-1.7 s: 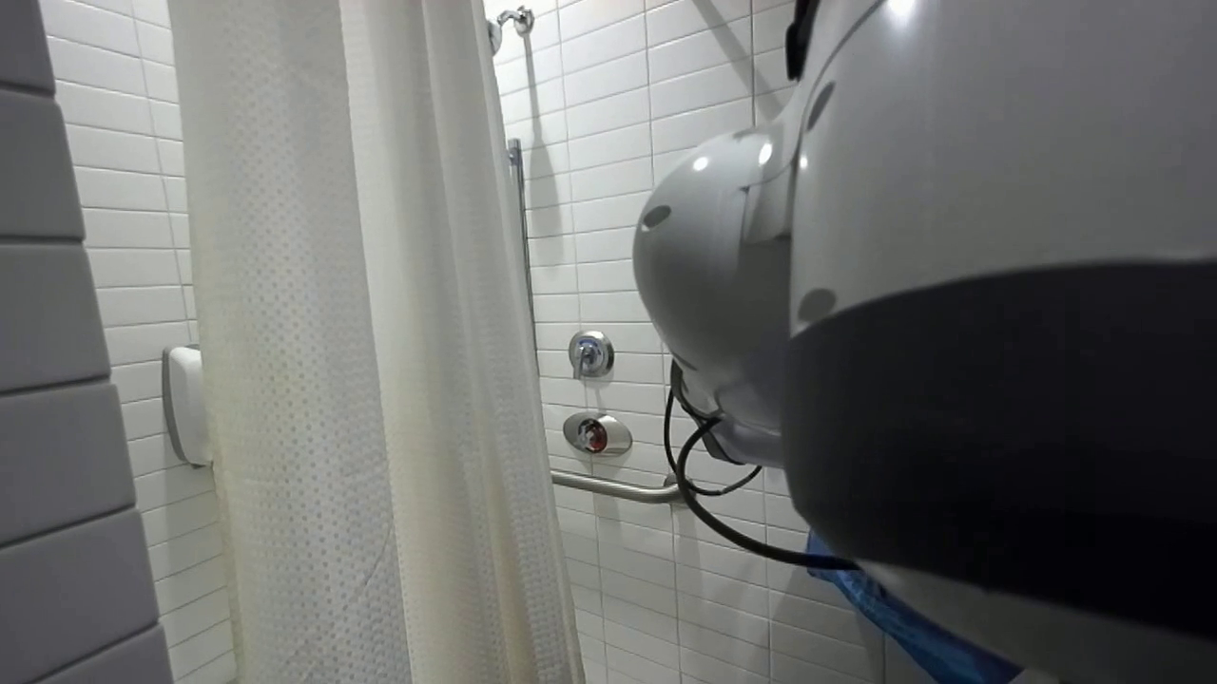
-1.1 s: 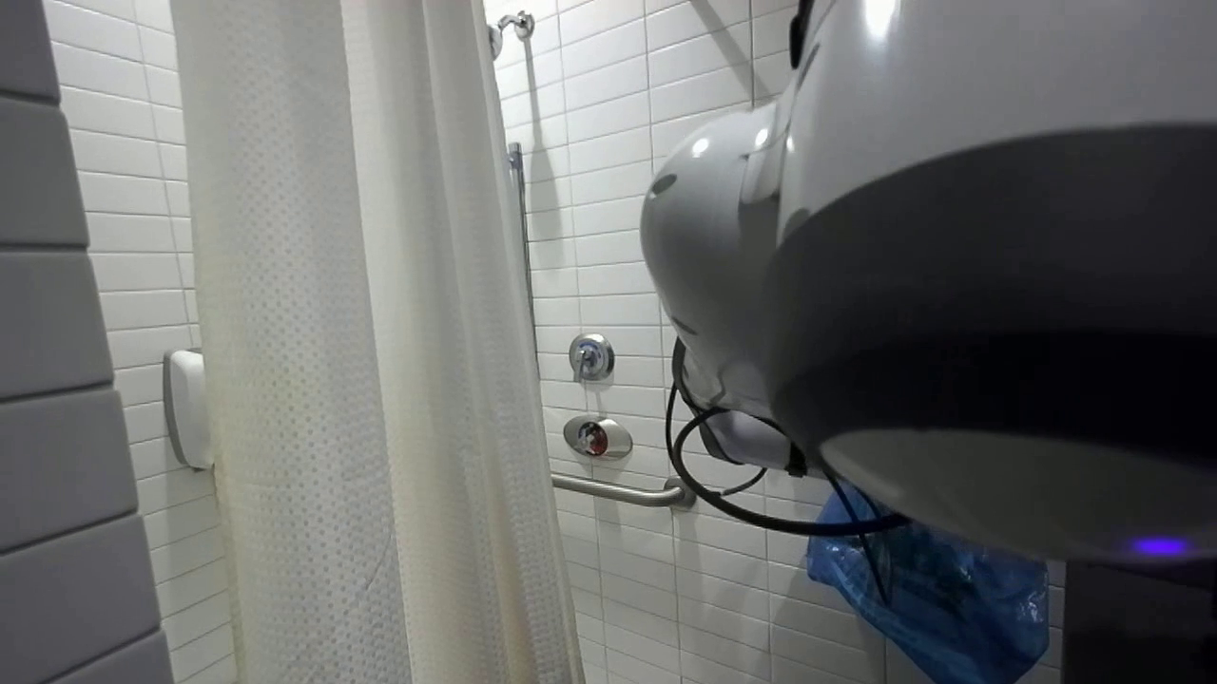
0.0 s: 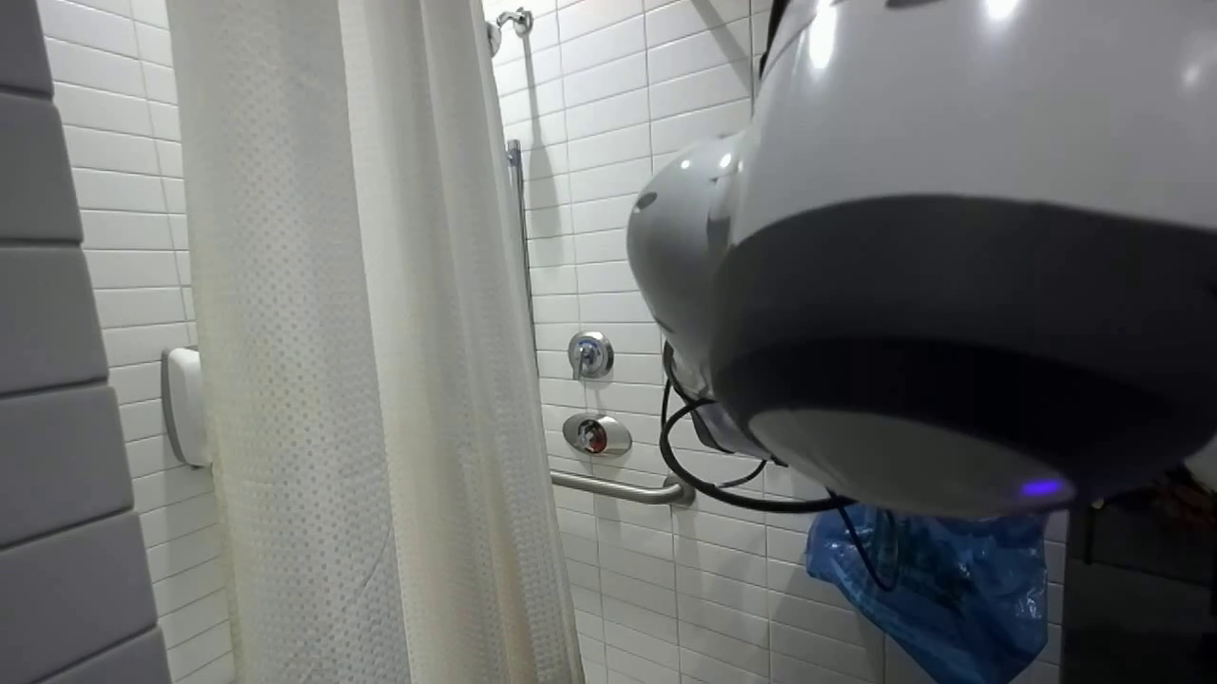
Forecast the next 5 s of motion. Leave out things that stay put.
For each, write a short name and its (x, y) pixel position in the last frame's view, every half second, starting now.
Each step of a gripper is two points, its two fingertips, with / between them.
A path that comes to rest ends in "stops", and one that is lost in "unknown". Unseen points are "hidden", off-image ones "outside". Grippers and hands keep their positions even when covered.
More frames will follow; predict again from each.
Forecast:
gripper: (874, 385)/(837, 338) (881, 382)/(839, 339) (892, 379)/(848, 340) (888, 375)/(843, 337) (885, 362)/(841, 325) stops

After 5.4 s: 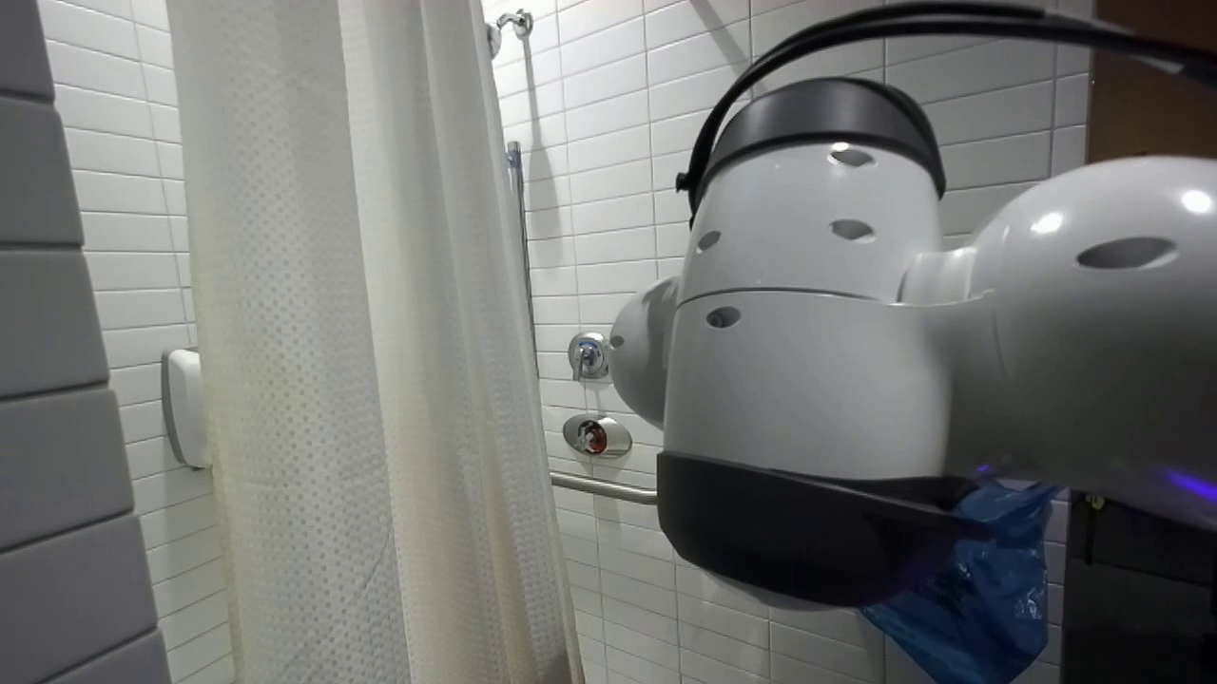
gripper: (873, 359)/(829, 324) (875, 354)/(831, 322) (873, 350)/(828, 320) (846, 348)/(800, 322) (846, 349)/(798, 326) (864, 352)/(815, 331) (860, 354)/(810, 337) (856, 362)/(805, 347) (848, 362)/(815, 352) (827, 353)/(823, 352) (831, 338)/(828, 336)

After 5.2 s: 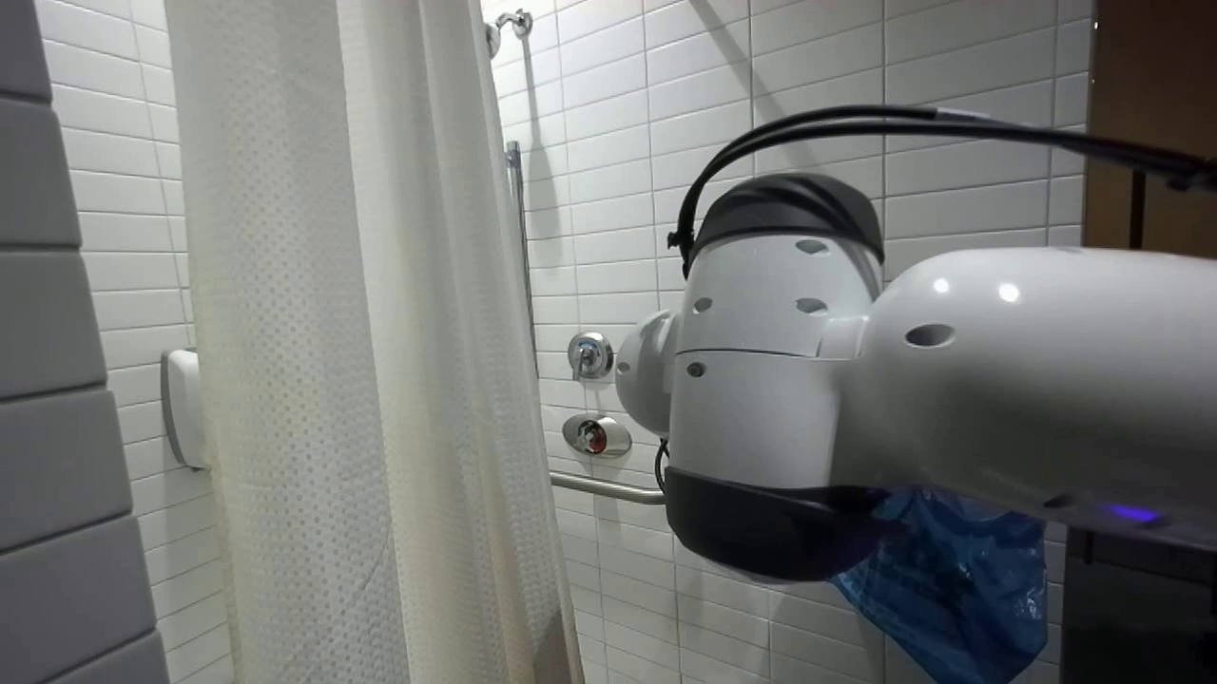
gripper: (833, 330)/(830, 329) (835, 300)/(832, 299) (828, 263)/(825, 261) (841, 224)/(838, 222) (853, 202)/(850, 200) (859, 186)/(856, 183) (868, 168)/(866, 165) (874, 173)/(872, 170) (889, 173)/(887, 170) (908, 183)/(906, 180) (938, 200)/(936, 197)

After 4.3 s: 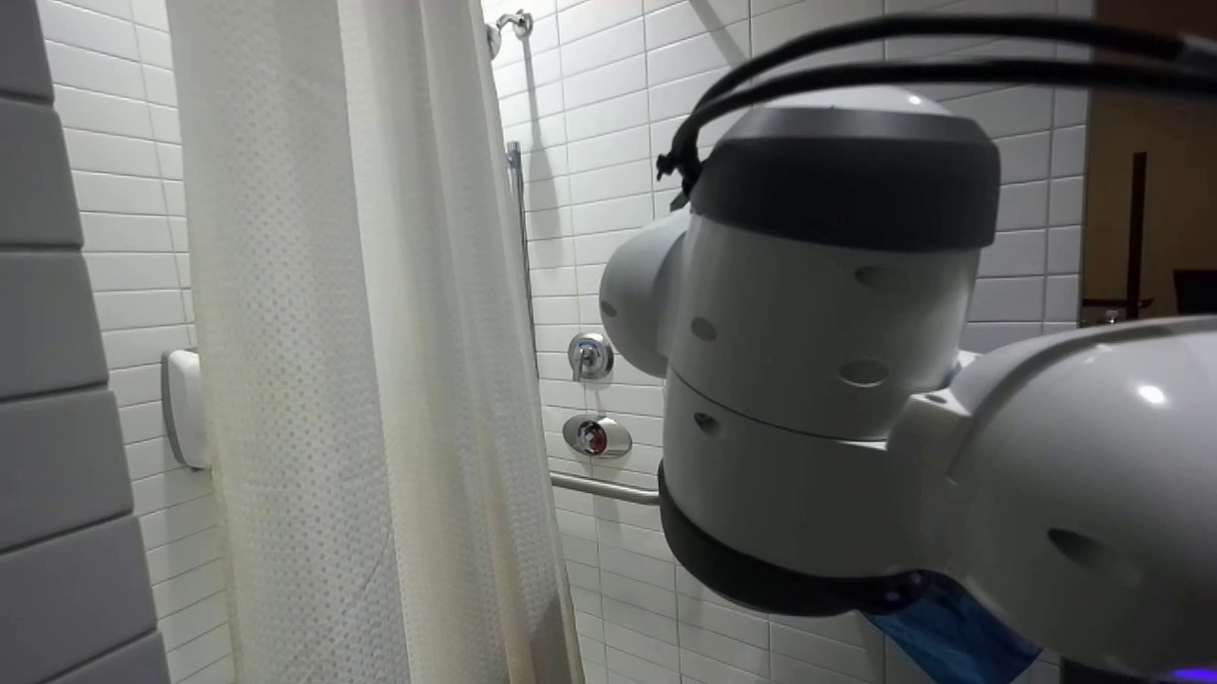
gripper: (902, 178)/(899, 175) (928, 195)/(925, 192) (950, 204)/(948, 201) (957, 204)/(955, 201) (966, 205)/(963, 202) (978, 214)/(976, 211) (971, 232)/(968, 229) (954, 248)/(952, 245) (959, 261)/(957, 258) (981, 261)/(976, 253) (989, 262)/(966, 231)

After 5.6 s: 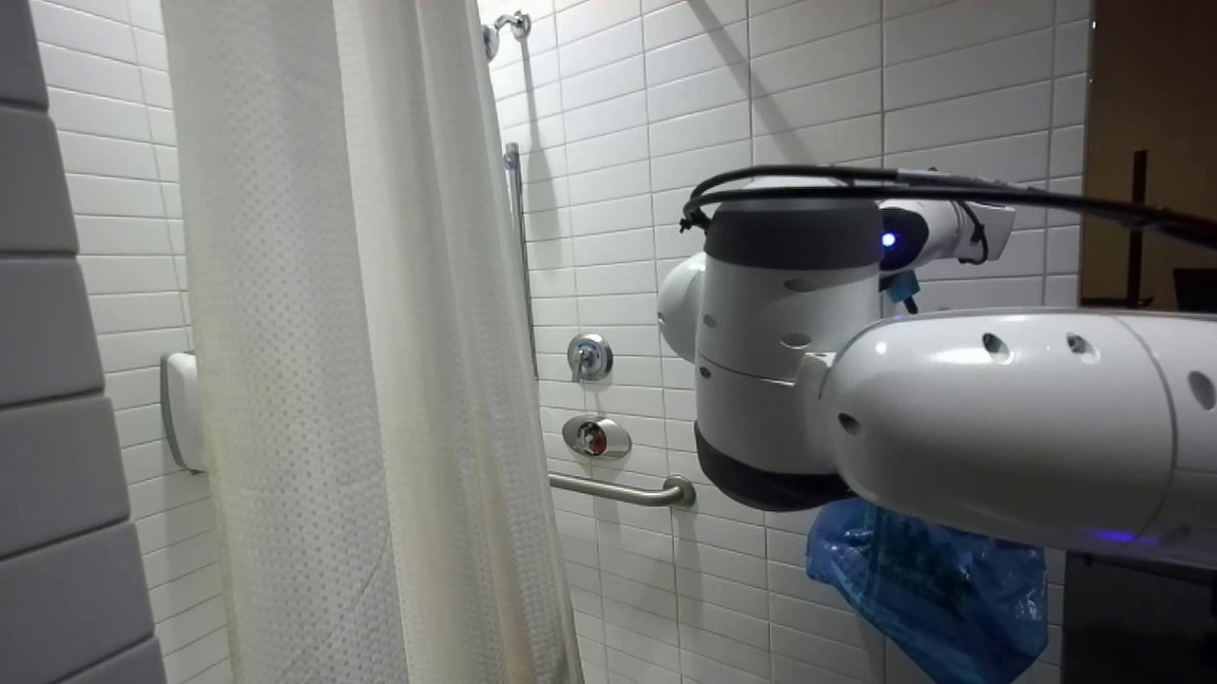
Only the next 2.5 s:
gripper: (977, 234)/(946, 188) (942, 204)/(913, 157) (925, 197)/(897, 149) (902, 198)/(875, 149) (896, 198)/(868, 149) (879, 225)/(849, 180)

